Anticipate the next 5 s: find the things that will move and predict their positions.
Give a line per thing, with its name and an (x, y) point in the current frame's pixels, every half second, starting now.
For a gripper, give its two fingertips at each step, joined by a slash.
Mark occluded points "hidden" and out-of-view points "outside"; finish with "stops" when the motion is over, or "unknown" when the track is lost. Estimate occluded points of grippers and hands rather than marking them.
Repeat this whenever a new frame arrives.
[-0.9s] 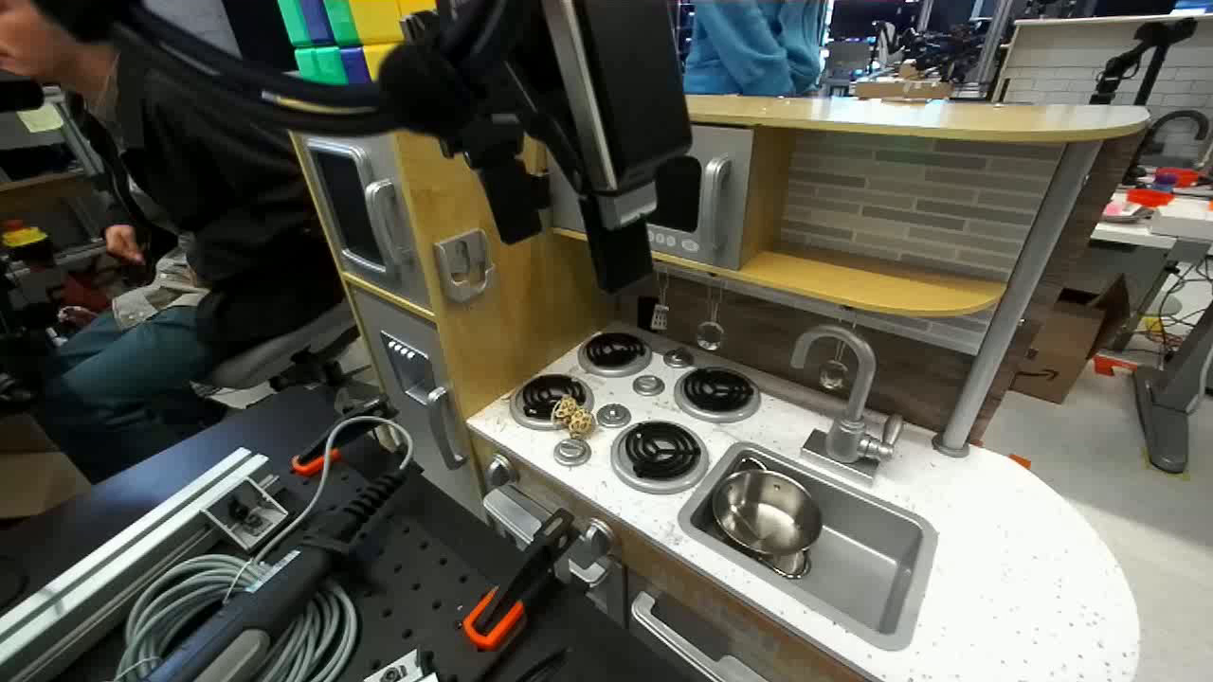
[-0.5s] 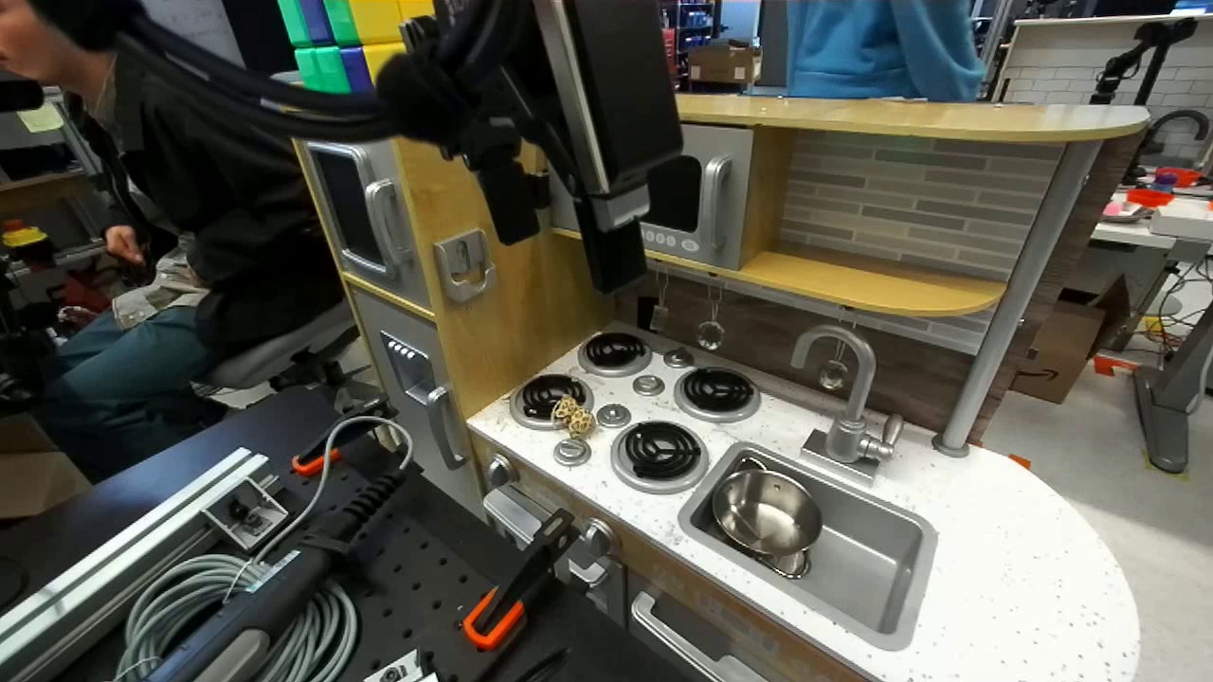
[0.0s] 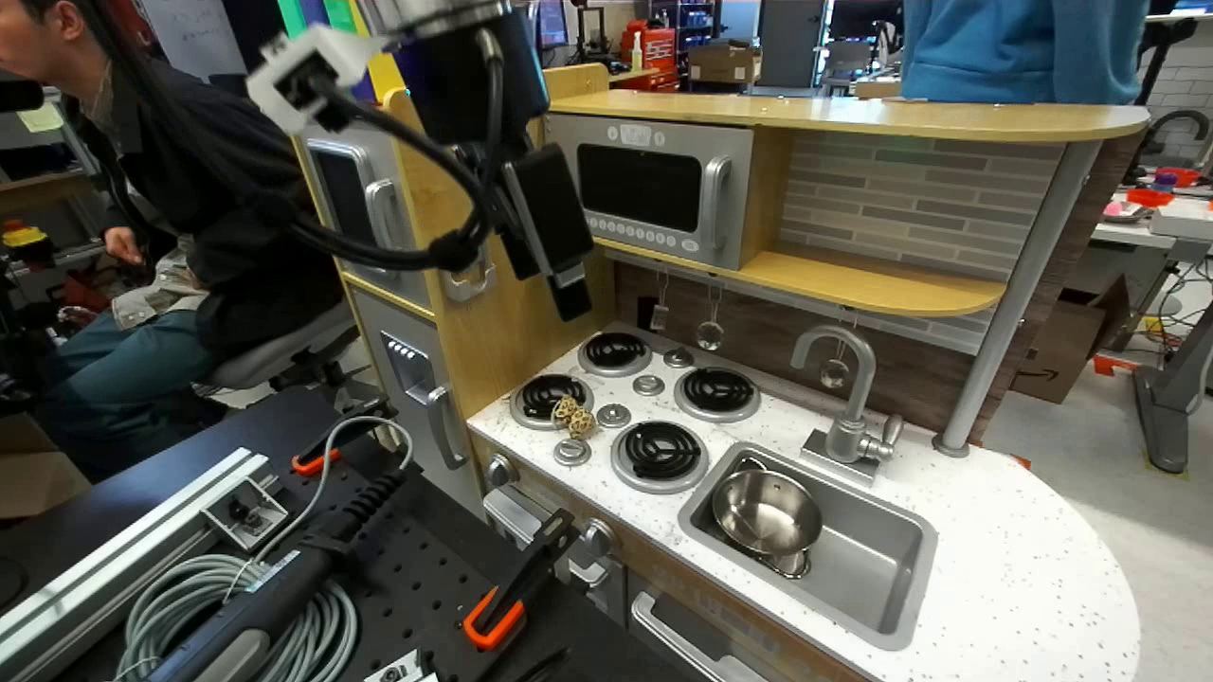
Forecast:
gripper: (579, 312)/(533, 277) (584, 318)/(557, 284) (587, 322)/(564, 293) (578, 332)/(561, 301) (547, 336)/(558, 299) (562, 368)/(575, 332) (572, 365)/(580, 325) (606, 368)/(607, 324) (602, 362)/(586, 324) (566, 384)/(538, 352) (572, 375)/(545, 350)

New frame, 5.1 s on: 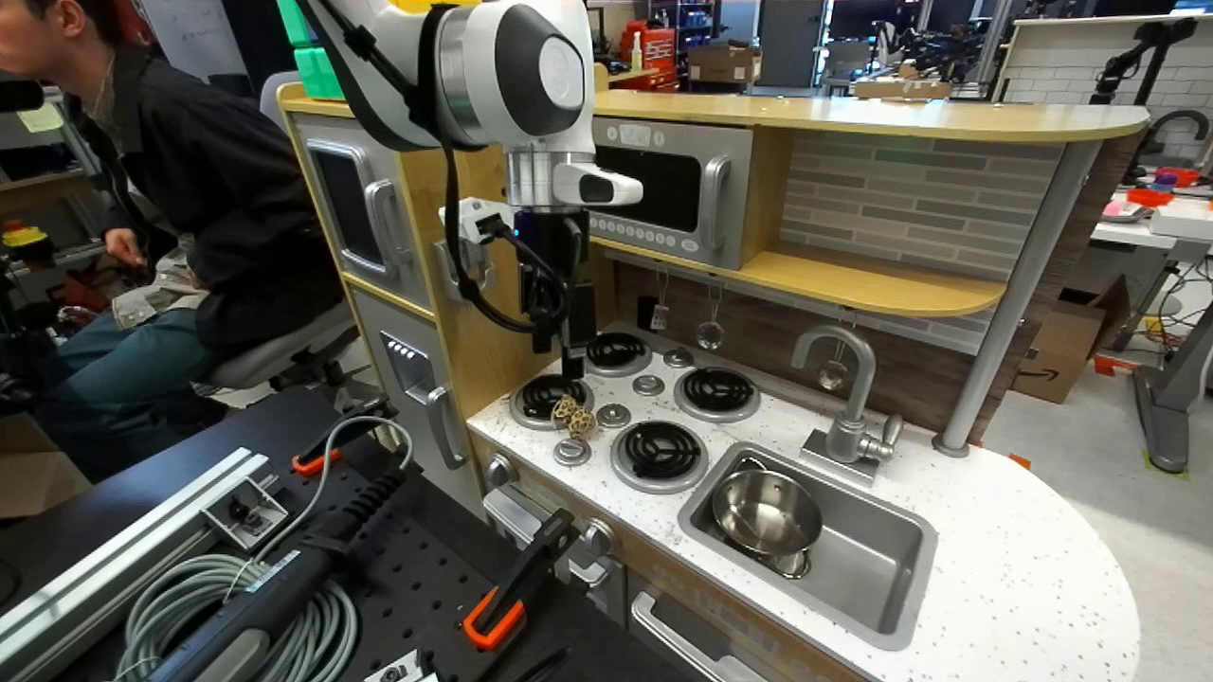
small leopard-spotted plush toy: (572, 415) (572, 415) (572, 415) (572, 415) (572, 415) (572, 415) (572, 415) (572, 416) (574, 418) (592, 415) (665, 390)
gripper: (574, 378)/(545, 354) (606, 380)/(549, 360) (622, 382)/(551, 365) (604, 376)/(533, 362) (595, 372)/(528, 357) (570, 398)/(508, 385) (589, 391)/(530, 380) (594, 403)/(537, 393) (583, 410)/(550, 403) (579, 405)/(574, 404) (662, 377)/(659, 376)

